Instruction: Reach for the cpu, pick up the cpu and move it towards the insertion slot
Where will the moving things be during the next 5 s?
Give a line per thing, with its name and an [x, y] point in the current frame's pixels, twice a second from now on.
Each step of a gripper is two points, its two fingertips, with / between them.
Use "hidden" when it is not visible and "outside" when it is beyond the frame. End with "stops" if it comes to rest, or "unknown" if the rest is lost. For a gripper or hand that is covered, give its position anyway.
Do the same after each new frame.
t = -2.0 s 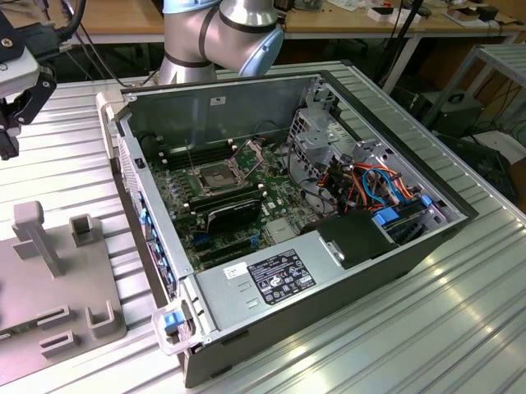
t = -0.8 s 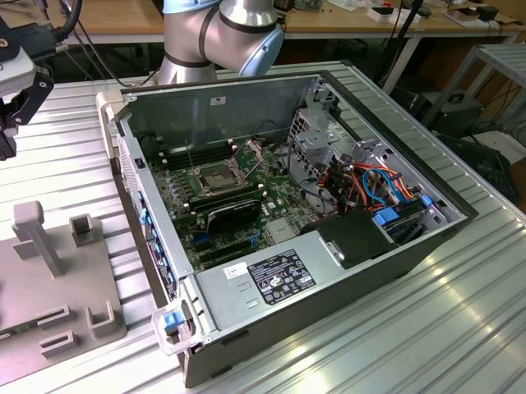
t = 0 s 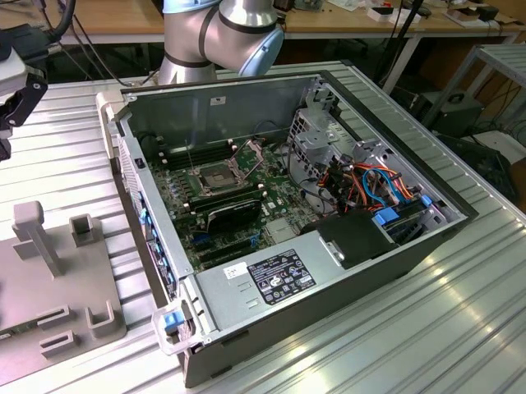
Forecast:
gripper: [8, 161]/[7, 161] outside outside outside outside outside outside outside outside outside outside

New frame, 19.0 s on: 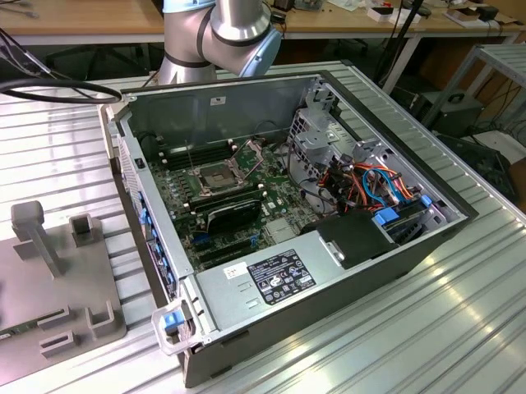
gripper: outside outside outside outside outside outside outside outside outside outside [2, 300]/outside

